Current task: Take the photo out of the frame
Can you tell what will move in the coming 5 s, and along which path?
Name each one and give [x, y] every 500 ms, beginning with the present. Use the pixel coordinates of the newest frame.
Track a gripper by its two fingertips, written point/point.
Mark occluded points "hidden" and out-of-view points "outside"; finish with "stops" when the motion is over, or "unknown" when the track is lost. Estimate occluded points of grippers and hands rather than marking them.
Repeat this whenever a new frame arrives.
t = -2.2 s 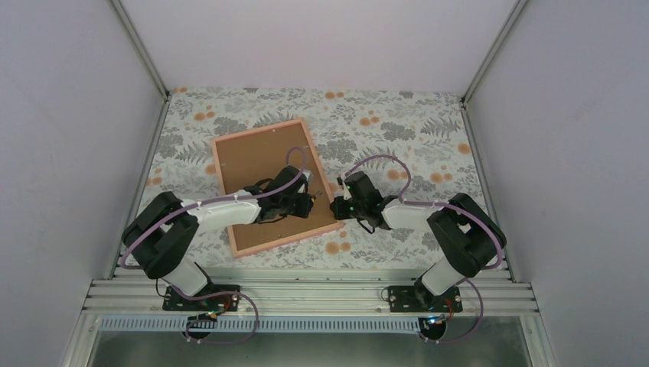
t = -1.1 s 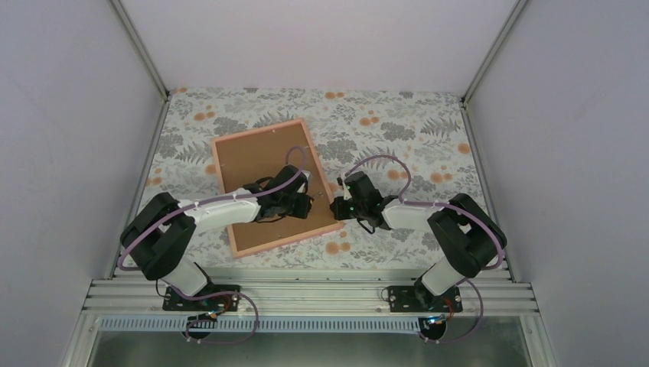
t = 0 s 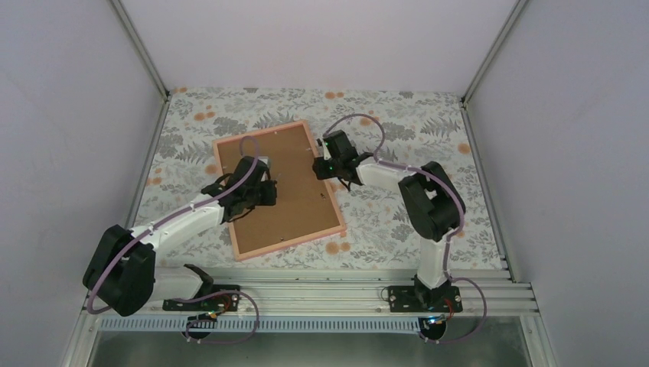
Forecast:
pink wooden picture frame: [275, 188] [275, 188] [278, 191] [283, 198] [283, 198] [283, 198] [283, 198] [283, 200] [286, 201] [290, 203] [302, 195]
yellow and black screwdriver: [274, 186] [275, 182] [284, 176] [296, 173] [304, 170] [307, 169] [306, 167] [301, 165] [295, 168] [286, 171] [280, 178]
robot's left gripper: [270, 189]/[275, 190] [270, 187]/[274, 187] [280, 180]/[284, 181] [295, 177]/[299, 177] [302, 175]/[306, 175] [304, 174]/[308, 174] [304, 172]/[308, 172] [300, 169]/[303, 169] [295, 173]/[298, 173] [284, 176]/[288, 175] [277, 183]/[281, 182]
robot's right gripper: [315, 167]/[324, 165] [313, 157]/[320, 156] [318, 160]/[319, 160] [322, 167]/[323, 167] [322, 167]/[323, 167] [321, 167]/[323, 167] [321, 167]/[323, 167] [320, 168]/[322, 167] [321, 168]/[322, 168] [329, 171]/[331, 171] [346, 171]/[347, 171]

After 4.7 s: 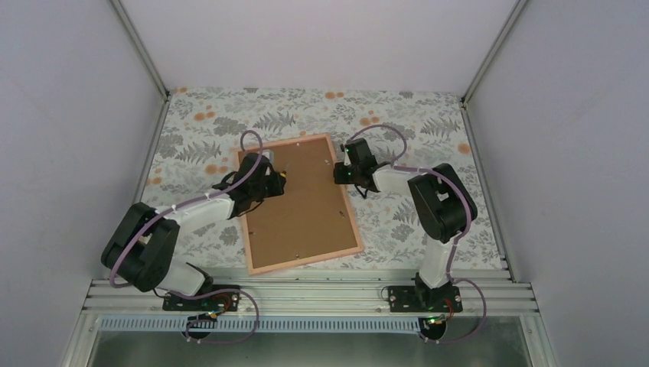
pink wooden picture frame: [295, 202] [308, 189] [316, 183] [316, 182] [314, 183] [303, 179] [291, 173] [285, 170] [285, 170] [284, 171] [277, 177]
yellow and black screwdriver: [282, 175] [278, 180] [274, 182] [277, 183] [279, 183] [271, 185] [262, 188] [259, 190] [263, 191] stops
robot's left gripper: [280, 180]/[284, 180] [275, 185]/[279, 184] [272, 187]/[276, 187] [274, 188]/[278, 188] [276, 189]/[280, 189] [271, 186]/[275, 186] [259, 192]/[263, 192] [254, 195]/[258, 194] [258, 197]/[262, 196] [264, 197]/[268, 197] [266, 197]/[270, 196]
robot's right gripper: [337, 172]/[338, 172] [358, 171]/[359, 172] [366, 176]/[370, 178] [360, 191]/[374, 197] [339, 217]/[356, 220] [307, 224]/[325, 225] [284, 220]/[303, 219] [310, 180]/[328, 178] [339, 146]/[356, 146] [340, 148]/[355, 148] [343, 163]/[355, 162]

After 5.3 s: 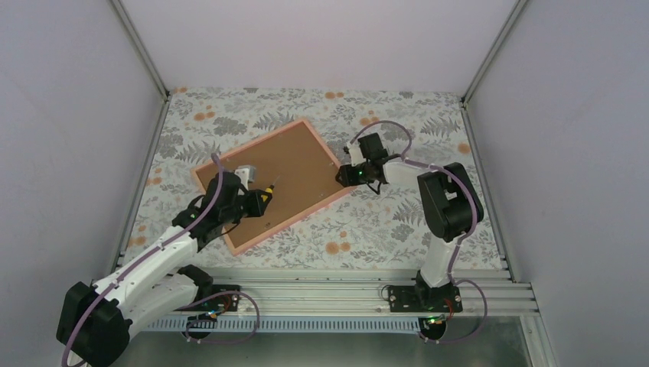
pink wooden picture frame: [272, 181] [270, 182] [267, 182] [265, 179] [264, 186] stops
yellow and black screwdriver: [268, 192] [272, 195] [278, 198] [287, 201] [303, 199] [309, 199] [313, 199] [315, 198] [315, 197] [311, 194] [308, 191]
robot's left gripper: [266, 196]/[270, 195] [269, 198]/[273, 198] [274, 203]/[278, 203] [284, 204]/[288, 204] [300, 202]/[304, 203] [307, 206]/[311, 206] [310, 204]/[314, 205] [313, 202]/[317, 202] [313, 201]/[316, 201] [306, 196]/[310, 196] [306, 194]/[310, 193]
robot's right gripper: [336, 179]/[346, 177] [332, 181]/[342, 179] [333, 173]/[339, 172] [333, 178]/[335, 178] [332, 192]/[333, 192] [332, 195]/[333, 195] stops

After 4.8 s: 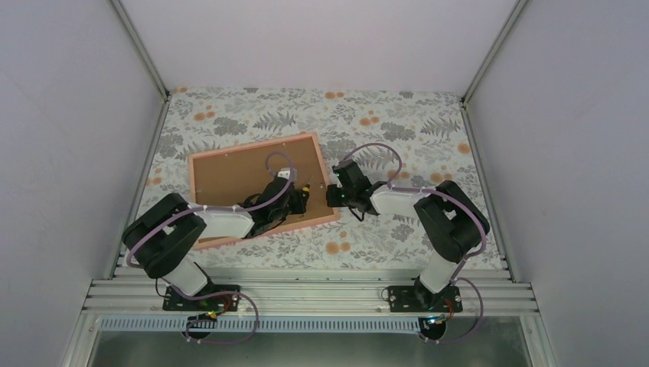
pink wooden picture frame: [261, 189] [261, 189] [261, 189] [261, 189] [261, 189] [261, 189] [261, 189] [261, 190] [262, 189] [277, 184] [301, 173]
yellow and black screwdriver: [305, 190] [312, 195] [315, 198] [314, 198] [315, 198] [316, 199] [316, 198] [313, 197] [306, 196] [292, 191] [274, 192]
robot's left gripper: [304, 194]/[308, 194] [311, 200]/[314, 200] [313, 204]/[316, 204] [311, 204]/[314, 203] [312, 204]/[316, 204] [314, 204]/[318, 204] [314, 205]/[318, 204] [311, 203]/[315, 202] [305, 200]/[309, 199] [290, 197]/[294, 196] [270, 198]/[275, 197]
robot's right gripper: [327, 196]/[329, 196] [328, 196]/[329, 196] [328, 196]/[329, 196] [328, 196]/[329, 196] [328, 196]/[329, 196] [328, 197]/[329, 197] [328, 198]/[329, 198] [327, 199]/[329, 199] [329, 201]/[331, 201] [342, 203]/[343, 203] [363, 203]/[365, 204]

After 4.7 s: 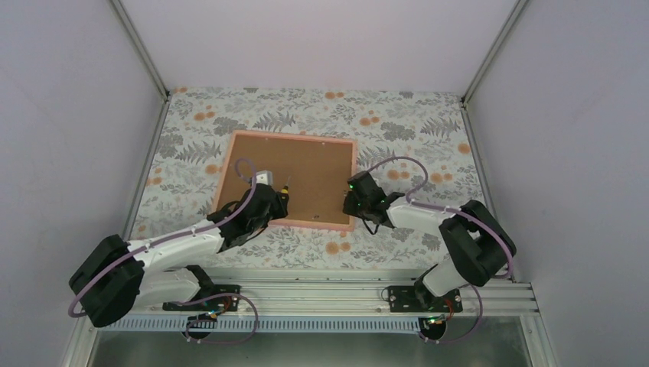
pink wooden picture frame: [289, 179] [306, 170] [307, 166] [298, 164] [290, 162] stops
yellow and black screwdriver: [285, 191] [269, 193] [262, 194] [259, 194] [256, 195] [259, 195] [266, 195] [271, 196] [276, 196] [280, 196] [286, 199]
robot's left gripper: [283, 197]/[287, 196] [265, 200]/[270, 198] [255, 201]/[259, 200] [253, 203]/[258, 201] [252, 201]/[257, 200] [257, 200]/[261, 199] [264, 200]/[268, 199] [270, 200]/[274, 200] [274, 200]/[278, 200] [277, 201]/[282, 201] [283, 203]/[287, 203]
robot's right gripper: [351, 203]/[352, 204] [360, 203]/[366, 205] [349, 208]/[364, 213] [321, 222]/[344, 223] [291, 222]/[318, 216] [313, 180]/[340, 171] [330, 158]/[354, 148] [337, 151]/[357, 142] [341, 153]/[351, 148] [349, 164]/[351, 163] [346, 181]/[348, 181]

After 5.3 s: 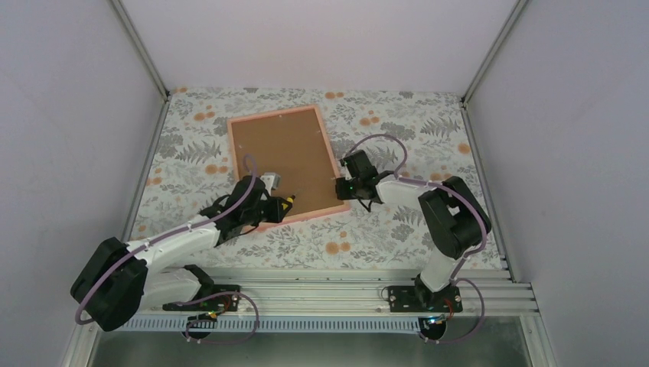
pink wooden picture frame: [284, 166] [278, 169] [272, 172] [268, 174] [268, 174] [267, 174] [266, 174] [267, 177] [272, 186] stops
yellow and black screwdriver: [290, 201] [295, 202] [301, 203] [305, 204] [306, 201] [305, 199] [297, 196] [291, 192] [281, 192] [272, 189] [266, 188]
robot's left gripper: [287, 205]/[291, 205] [293, 206]/[297, 206] [301, 206]/[304, 206] [303, 207]/[306, 207] [303, 205]/[307, 205] [303, 204]/[307, 204] [296, 200]/[300, 200] [290, 198]/[295, 197] [279, 197]/[284, 197] [270, 194]/[275, 194] [264, 192]/[269, 192]
robot's right gripper: [338, 189]/[340, 189] [325, 199]/[326, 199] [320, 202]/[322, 202] [320, 202]/[322, 202] [320, 202]/[321, 202] [319, 202]/[320, 202] [318, 202]/[319, 202] [318, 203]/[319, 203] [328, 213]/[329, 213] [327, 211]/[336, 210] [320, 174]/[329, 173]

